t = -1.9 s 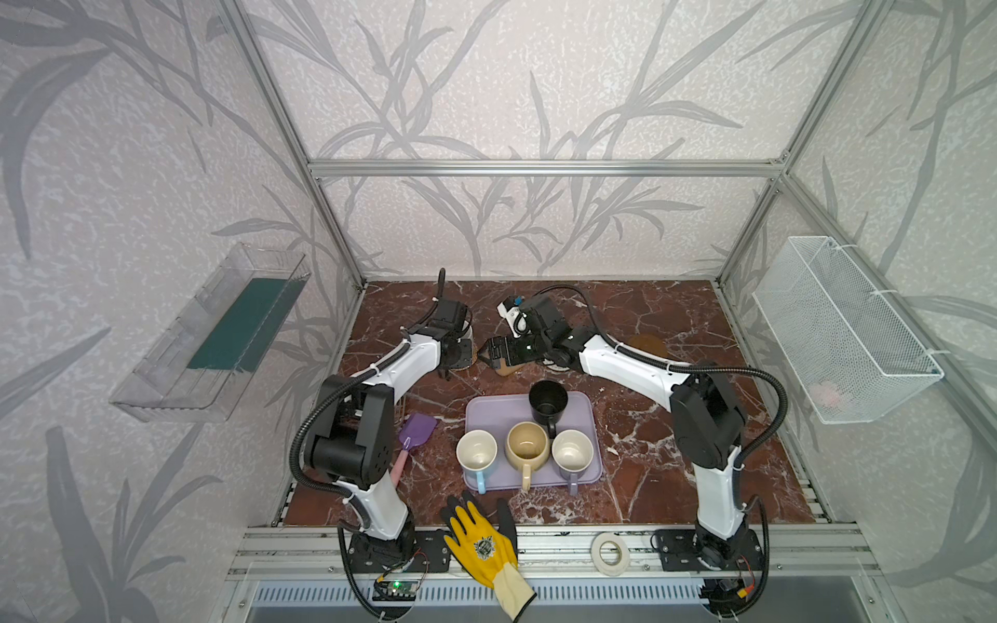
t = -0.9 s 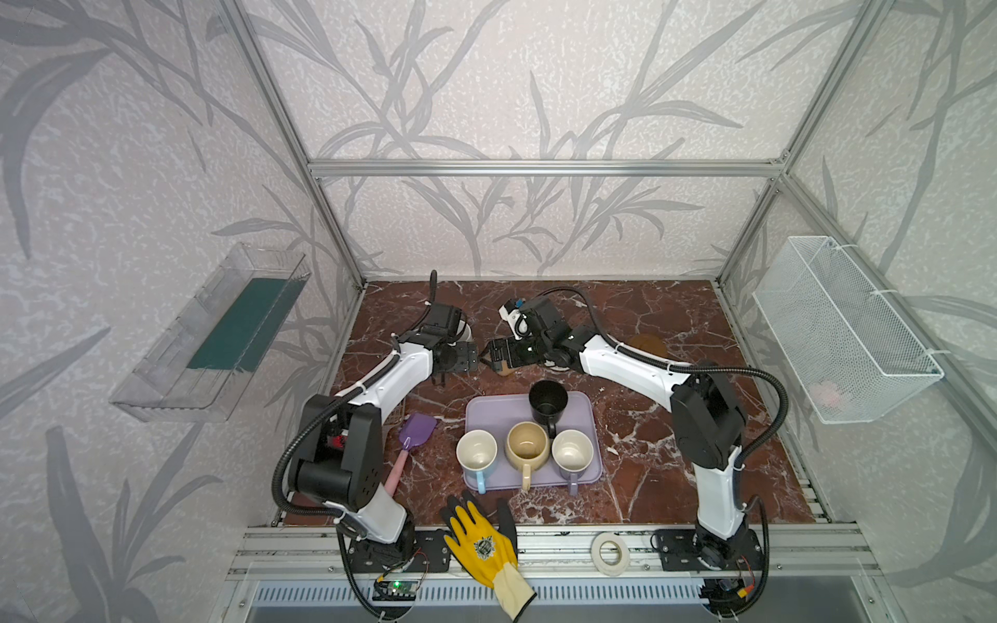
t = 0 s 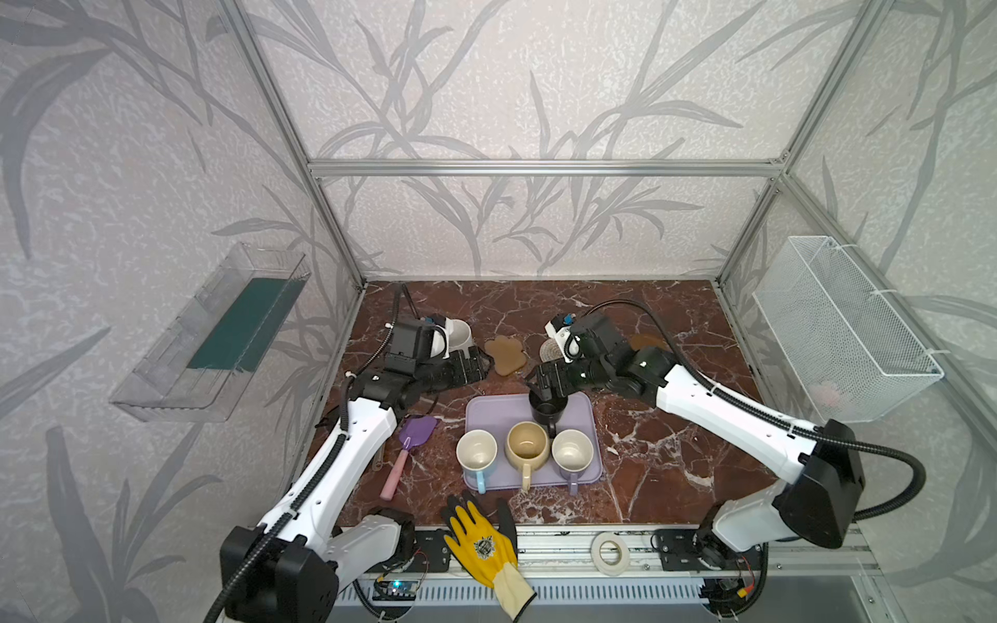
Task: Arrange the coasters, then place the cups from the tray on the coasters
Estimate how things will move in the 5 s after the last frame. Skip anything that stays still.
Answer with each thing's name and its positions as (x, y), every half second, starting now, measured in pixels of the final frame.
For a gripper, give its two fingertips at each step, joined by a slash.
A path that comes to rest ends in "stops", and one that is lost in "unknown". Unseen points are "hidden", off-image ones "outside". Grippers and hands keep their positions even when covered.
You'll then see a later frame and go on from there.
black mug: (548, 403) (548, 403) (548, 403) (548, 403) (548, 403) (547, 401) (547, 397) (547, 395) (545, 392) (542, 388) (531, 368)
robot's left gripper: (461, 373)/(494, 362) (492, 400)/(524, 393) (497, 402)/(527, 395) (497, 404)/(527, 396) (497, 404)/(527, 397) (497, 405)/(527, 398) (497, 405)/(527, 397) (497, 406)/(527, 399) (498, 400)/(526, 392) (497, 396)/(525, 386) (489, 391)/(517, 377)
robot's right gripper: (526, 382)/(560, 372) (549, 405)/(583, 395) (553, 419)/(575, 411) (551, 428)/(569, 421) (548, 429)/(565, 422) (550, 427)/(565, 421) (549, 426)/(560, 421) (553, 422)/(559, 419) (553, 417)/(560, 414) (551, 411)/(557, 408) (539, 390)/(546, 388)

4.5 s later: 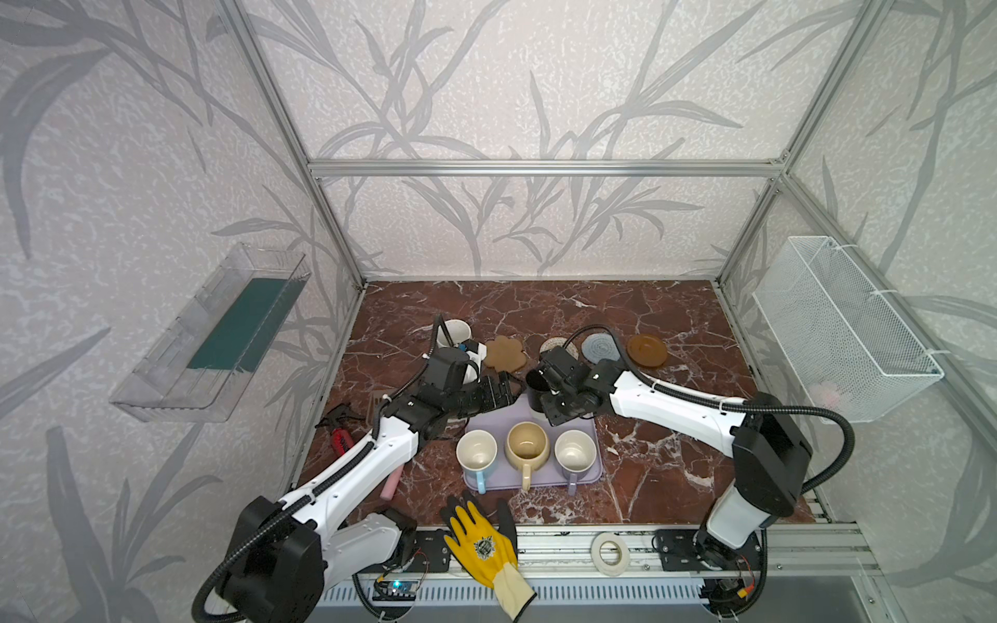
black mug: (542, 388) (531, 368) (516, 352) (503, 340) stops
robot's left gripper: (497, 396)/(525, 386) (489, 391)/(517, 377) (463, 376)/(487, 355) (461, 370)/(485, 348) (460, 370)/(483, 348) (460, 369)/(483, 347) (460, 370)/(484, 348) (460, 369)/(484, 347) (460, 367)/(484, 346) (457, 376)/(483, 355) (452, 382)/(479, 362)
robot's right gripper: (551, 411)/(557, 408) (539, 390)/(546, 388) (519, 371)/(526, 369) (503, 356)/(509, 354) (502, 359)/(508, 357) (501, 358)/(507, 356) (502, 355)/(508, 353) (504, 358)/(510, 357) (500, 365)/(512, 362) (487, 369)/(517, 362) (483, 367)/(513, 363)

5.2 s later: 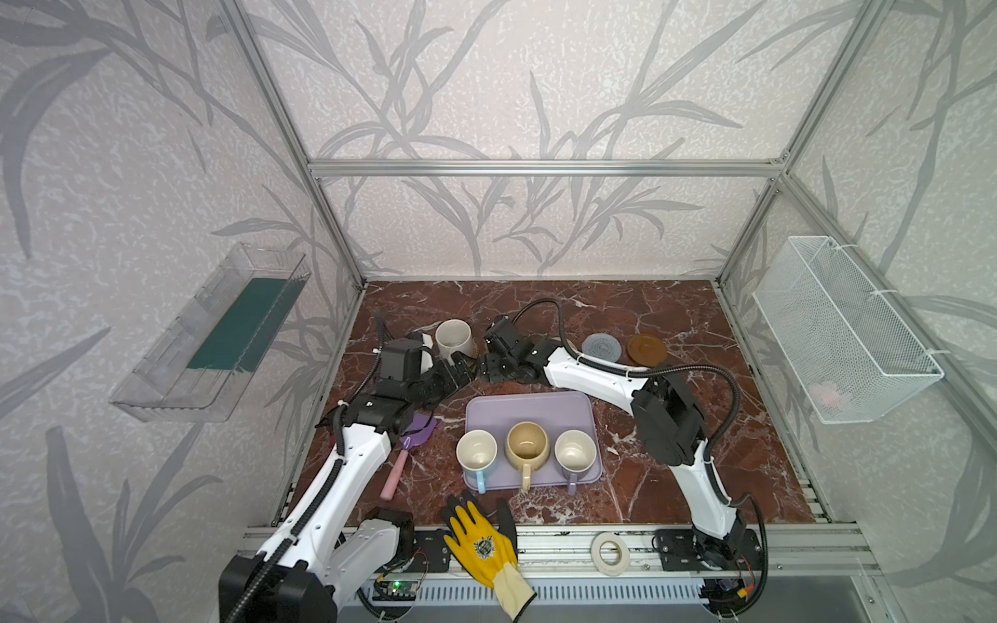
robot's left gripper: (450, 384)/(478, 363) (450, 389)/(478, 369) (452, 417)/(491, 405) (450, 445)/(493, 438) (453, 465)/(499, 464) (460, 480)/(493, 479) (470, 482)/(487, 481) (472, 487)/(482, 487) (473, 486)/(479, 486) (473, 479)/(479, 479) (481, 453)/(486, 453)
robot's right gripper: (481, 368)/(510, 364) (480, 370)/(508, 366) (487, 364)/(524, 357) (518, 380)/(556, 370) (533, 419)/(567, 403) (536, 465)/(566, 439) (537, 463)/(567, 438) (531, 468)/(560, 443) (526, 469)/(555, 445) (527, 472)/(556, 448) (532, 461)/(563, 438)

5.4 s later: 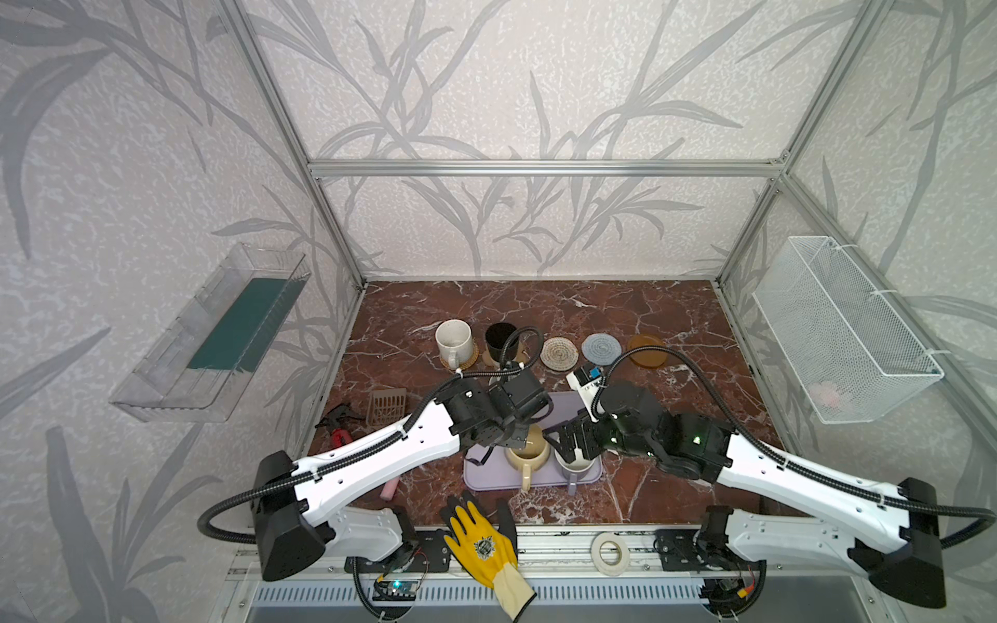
robot's left gripper: (504, 426)/(510, 427) (524, 390)/(529, 391) (542, 364)/(548, 364) (552, 357)/(557, 357) (557, 361)/(562, 361) (559, 359)/(563, 358) (557, 360)/(562, 360) (556, 360)/(563, 360) (548, 364)/(568, 363) (545, 349)/(583, 345) (530, 357)/(571, 354)
robot's right gripper: (543, 436)/(577, 417) (570, 393)/(605, 388) (583, 366)/(615, 369) (590, 351)/(620, 357) (596, 355)/(625, 362) (599, 359)/(627, 368) (600, 360)/(626, 370) (598, 361)/(624, 371) (595, 361)/(619, 371) (602, 361)/(627, 368) (589, 400)/(619, 394)

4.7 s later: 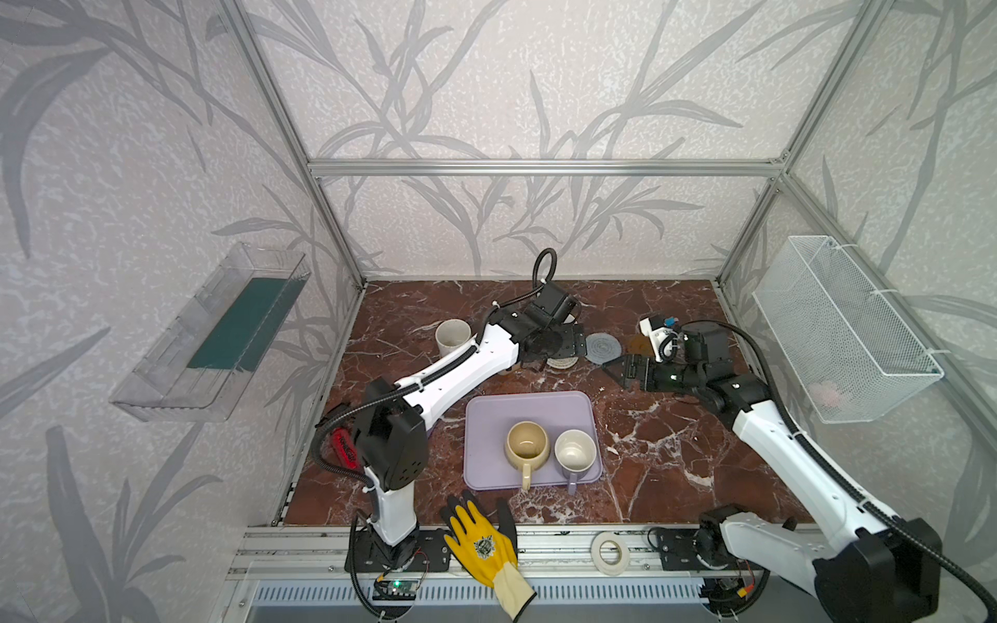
robot's left gripper: (544, 350)/(583, 345) (510, 375)/(552, 372) (476, 416)/(516, 413) (463, 451)/(500, 441) (462, 463)/(495, 449) stops
robot's right gripper: (602, 368)/(629, 371) (580, 426)/(612, 413) (560, 473)/(594, 445) (533, 495)/(564, 467) (519, 494)/(540, 477) (521, 486)/(535, 477) (523, 481)/(536, 473) (524, 483)/(537, 475) (525, 478)/(534, 473) stops

